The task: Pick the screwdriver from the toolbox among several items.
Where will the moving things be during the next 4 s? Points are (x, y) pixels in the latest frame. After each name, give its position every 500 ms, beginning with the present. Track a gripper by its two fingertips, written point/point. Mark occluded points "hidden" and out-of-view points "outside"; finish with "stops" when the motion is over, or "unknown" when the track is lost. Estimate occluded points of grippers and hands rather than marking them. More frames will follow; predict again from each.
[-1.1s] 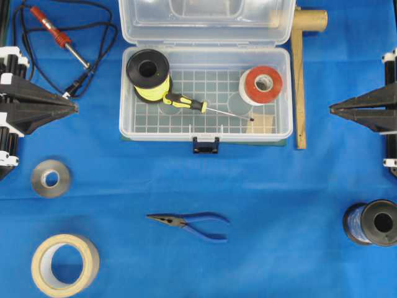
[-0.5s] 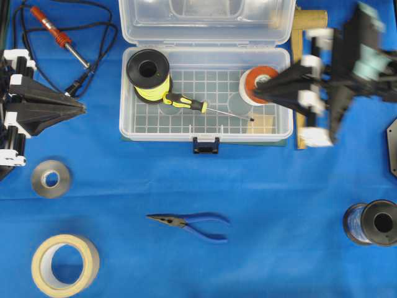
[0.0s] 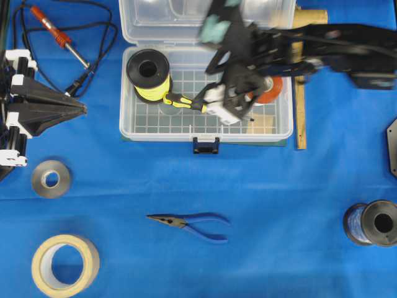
yellow and black screwdriver: (208, 107) (209, 106) (210, 105) (214, 106) (215, 143) (210, 194) (208, 197) stops
robot's right gripper: (193, 102)/(211, 70) (184, 110)/(202, 84) (188, 105)/(195, 94) (196, 93)/(205, 80) (200, 162)/(206, 145) (188, 201)/(194, 186) (186, 204)/(193, 186) (193, 198)/(203, 159) (295, 168)/(295, 126)

